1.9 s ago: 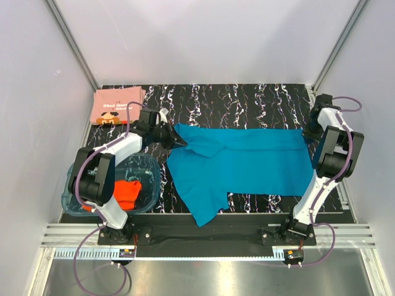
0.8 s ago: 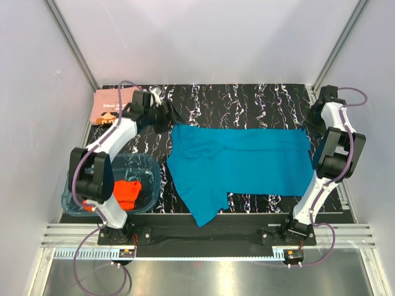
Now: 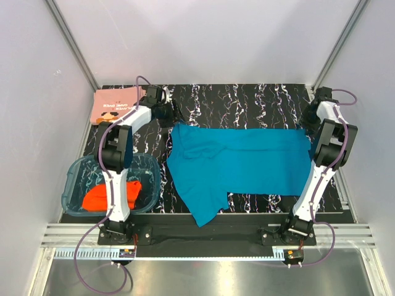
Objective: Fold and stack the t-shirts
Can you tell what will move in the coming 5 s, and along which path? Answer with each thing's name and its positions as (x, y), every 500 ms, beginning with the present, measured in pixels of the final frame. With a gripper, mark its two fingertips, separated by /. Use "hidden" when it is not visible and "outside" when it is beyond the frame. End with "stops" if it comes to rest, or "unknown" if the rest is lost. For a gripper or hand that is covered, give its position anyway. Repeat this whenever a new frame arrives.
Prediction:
robot's left gripper: (175, 125)/(185, 121) (180, 127)/(181, 126) (172, 125)/(181, 120) (168, 125)/(182, 118) (178, 150)/(190, 145) (181, 142)/(191, 136) (185, 139)/(191, 135) (184, 142)/(190, 137) (184, 142)/(190, 137) (183, 142)/(189, 138) (177, 136)/(184, 132)
robot's right gripper: (298, 128)/(306, 133) (301, 129)/(304, 130) (299, 124)/(306, 129) (290, 122)/(303, 129) (236, 138)/(241, 142) (215, 136)/(220, 142) (209, 146)/(214, 151) (209, 150)/(212, 153) (212, 149)/(212, 149) (215, 154)/(216, 154) (221, 152)/(229, 154)

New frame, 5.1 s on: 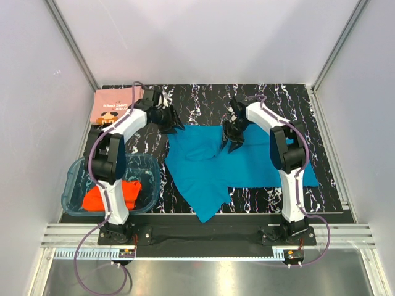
robot's left gripper: (178, 133)/(185, 129) (184, 136)/(190, 132) (184, 142)/(190, 137) (183, 141)/(189, 137) (180, 146)/(188, 142) (180, 158)/(191, 156) (181, 160)/(190, 158) (186, 161)/(194, 159) (192, 159)/(195, 158) (190, 166)/(196, 162) (187, 143)/(194, 140)
robot's right gripper: (221, 150)/(228, 152) (215, 154)/(219, 156) (216, 152)/(216, 152) (221, 151)/(223, 151) (225, 151)/(230, 152) (229, 154)/(234, 155) (231, 154)/(235, 155) (231, 154)/(235, 155) (231, 155)/(235, 156) (230, 155)/(234, 156) (217, 149)/(224, 152)

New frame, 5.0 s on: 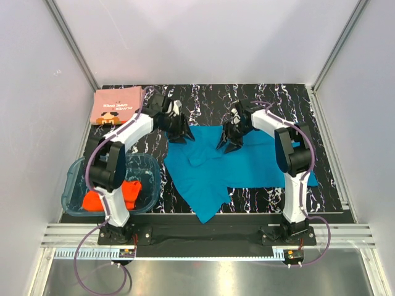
robot's left gripper: (187, 143)/(194, 140) (182, 148)/(189, 144) (181, 147)/(188, 144) (176, 145)/(186, 142) (186, 163)/(197, 161) (188, 160)/(199, 158) (195, 161)/(200, 160) (191, 162)/(194, 161) (186, 166)/(195, 163) (189, 153)/(196, 151) (186, 154)/(194, 151)
robot's right gripper: (217, 149)/(224, 152) (219, 152)/(220, 153) (222, 147)/(222, 147) (225, 150)/(230, 151) (223, 150)/(228, 152) (225, 156)/(231, 158) (225, 155)/(230, 157) (225, 156)/(230, 158) (220, 150)/(224, 152) (220, 152)/(224, 154) (223, 153)/(225, 153)

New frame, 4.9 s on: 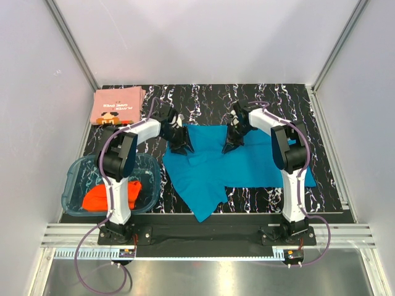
teal t-shirt: (233, 161) (231, 160) (231, 160) (231, 155) (226, 143) stops
robot's left gripper: (186, 154)/(193, 152) (178, 147)/(191, 144) (183, 155)/(196, 155) (184, 147)/(198, 146) (180, 143)/(195, 140) (183, 140)/(196, 141) (188, 175)/(198, 179) (189, 182)/(199, 189) (194, 194)/(204, 202) (200, 198)/(205, 202) (200, 200)/(200, 200)
robot's right gripper: (223, 153)/(223, 153) (240, 138)/(250, 142) (268, 135)/(279, 142) (269, 136)/(279, 143) (269, 121)/(279, 127) (303, 135)/(313, 146) (304, 151)/(310, 159) (304, 159)/(305, 160) stops

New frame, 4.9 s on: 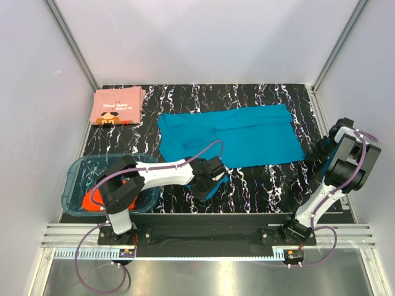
teal t-shirt: (226, 144) (228, 144) (228, 137) (230, 133) (229, 132) stops
robot's left gripper: (202, 200)/(202, 200) (193, 189)/(193, 189) (193, 147)/(193, 147) (190, 125)/(190, 125) (185, 119)/(185, 119) (182, 118)/(182, 118) (178, 117)/(178, 117) (176, 120)/(176, 120) (167, 111)/(184, 112) (171, 135)/(178, 135) (178, 142)/(183, 141)
robot's right gripper: (305, 159)/(305, 159) (307, 163)/(307, 163) (307, 143)/(307, 143) (304, 139)/(304, 139) (301, 132)/(301, 132) (298, 128)/(299, 128) (296, 125)/(297, 126) (294, 124)/(295, 125) (294, 113)/(300, 120) (296, 129)/(299, 133) (292, 128)/(294, 130)

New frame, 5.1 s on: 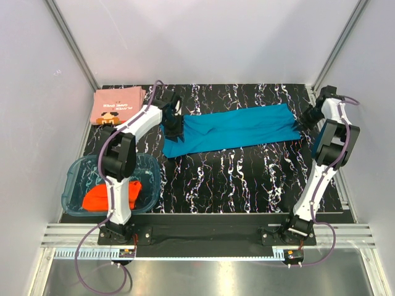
robot's left gripper: (178, 141)/(184, 141) (175, 147)/(180, 146) (165, 144)/(177, 143) (200, 132)/(210, 128) (208, 134)/(215, 133) (214, 128)/(220, 127) (206, 123)/(213, 123) (204, 133)/(208, 134) (203, 138)/(208, 138) (204, 136)/(210, 136) (206, 135)/(206, 135)
robot's right gripper: (292, 128)/(293, 130) (292, 134)/(293, 136) (292, 143)/(298, 148) (280, 132)/(290, 139) (276, 139)/(286, 146) (276, 139)/(285, 146) (274, 145)/(284, 152) stops

